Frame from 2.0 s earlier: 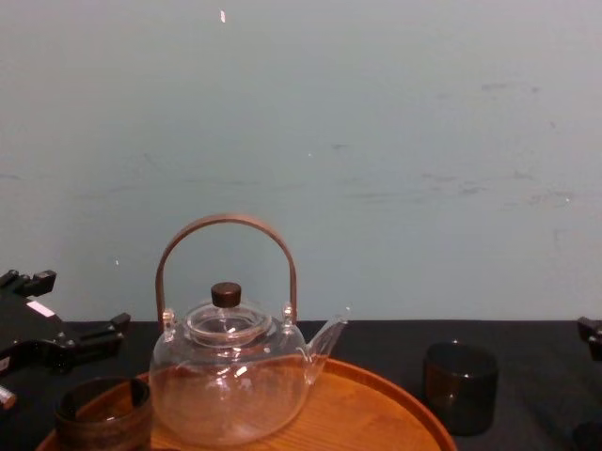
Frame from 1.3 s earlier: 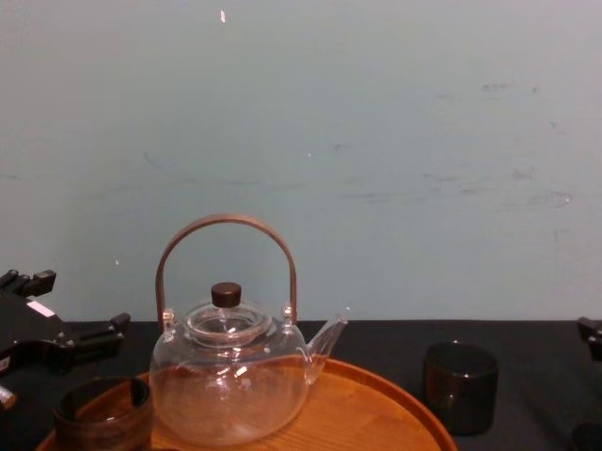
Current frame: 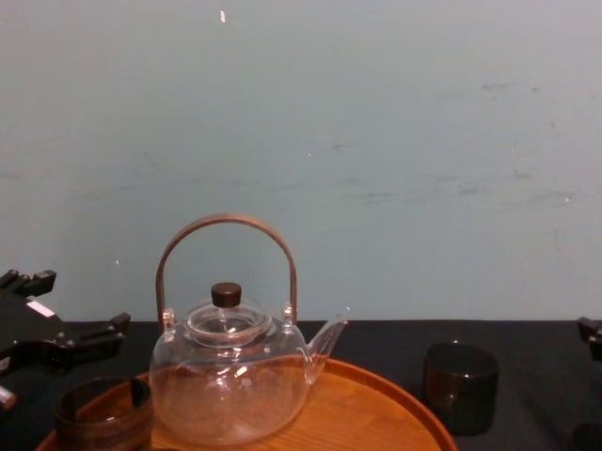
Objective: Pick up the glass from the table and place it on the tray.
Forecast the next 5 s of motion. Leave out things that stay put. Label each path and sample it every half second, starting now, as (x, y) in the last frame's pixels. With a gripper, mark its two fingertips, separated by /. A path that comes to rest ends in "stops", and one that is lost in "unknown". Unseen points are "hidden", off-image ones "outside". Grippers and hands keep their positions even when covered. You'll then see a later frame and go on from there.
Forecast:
right gripper: (582, 327)/(600, 296) (598, 323)/(600, 293) outside outside outside outside outside outside outside outside outside

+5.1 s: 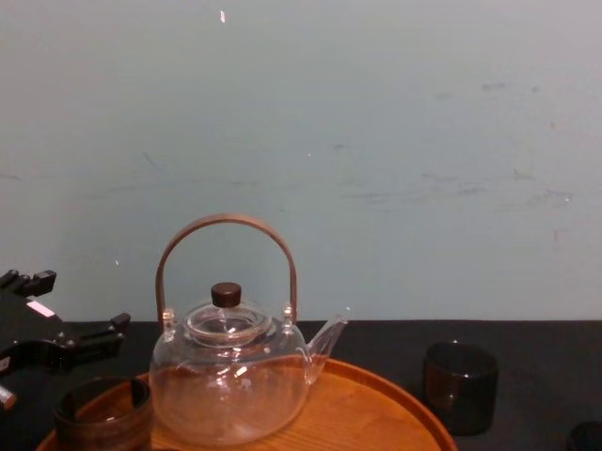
dark tinted glass: (591, 441) (589, 438) (575, 420) (490, 395) (411, 404) (382, 428) (369, 439) (362, 444) (359, 444) (357, 446) (354, 447)
right gripper: outside outside (556, 435)/(599, 388) (458, 395)/(506, 350) (377, 416)/(425, 363) (346, 449)/(394, 402) (338, 449)/(385, 430) (333, 449)/(378, 440) (329, 449)/(374, 442) (331, 449)/(376, 441) (334, 449)/(379, 440)

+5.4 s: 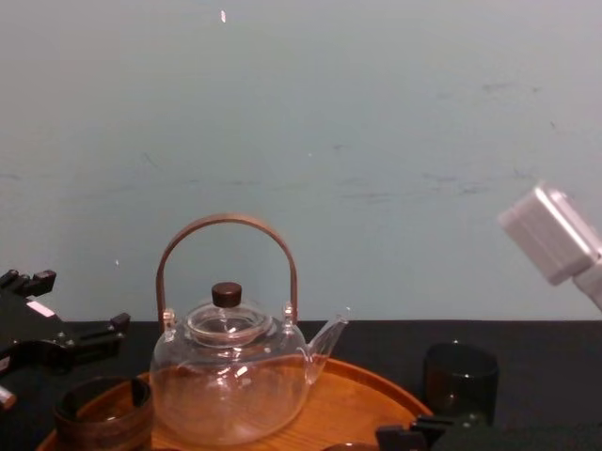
right gripper: (337, 449)/(381, 439) (414, 449)/(447, 443) (538, 421)/(600, 378) (530, 411)/(592, 378) (509, 400)/(570, 372) (482, 392)/(543, 363) (456, 385)/(516, 354) (438, 381)/(496, 350) (432, 380)/(488, 351) (426, 380)/(480, 351) (425, 380)/(477, 352)

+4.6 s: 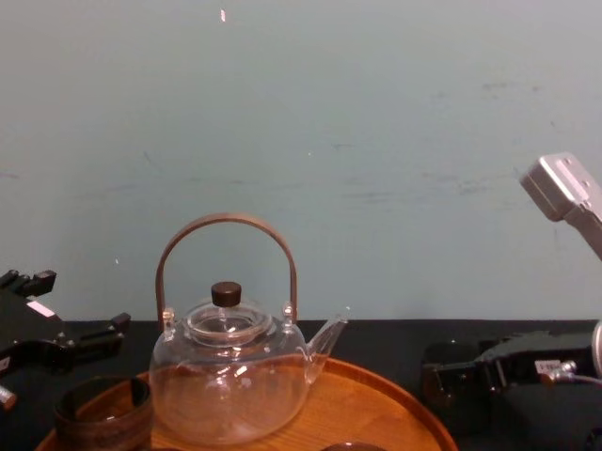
dark tinted glass: (457, 388) (457, 388) (457, 388) (463, 347) (427, 335) (380, 331) (362, 374) (366, 396) (370, 409) stops
right gripper: (425, 380)/(479, 351) (425, 380)/(476, 352) (425, 380)/(476, 352) (437, 338)/(487, 311) (402, 328)/(452, 295) (357, 325)/(405, 286) (338, 369)/(385, 327) (342, 393)/(388, 350) (346, 407)/(393, 362) (346, 411)/(396, 363) (366, 412)/(414, 364)

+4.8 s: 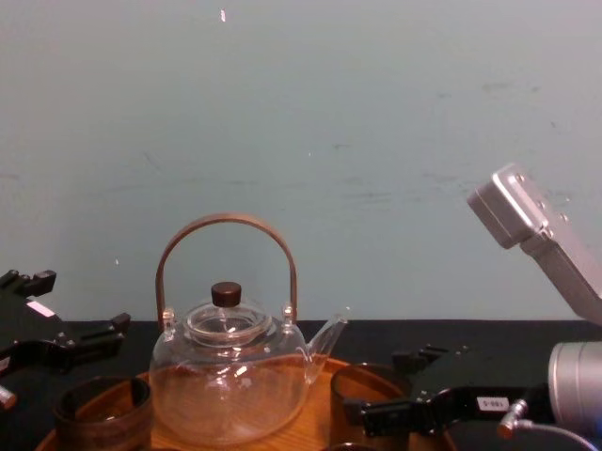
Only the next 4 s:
right gripper: (346, 411)/(396, 363) (395, 414)/(442, 366) (461, 391)/(509, 346) (509, 344)/(575, 310) (522, 353)/(594, 325) stops

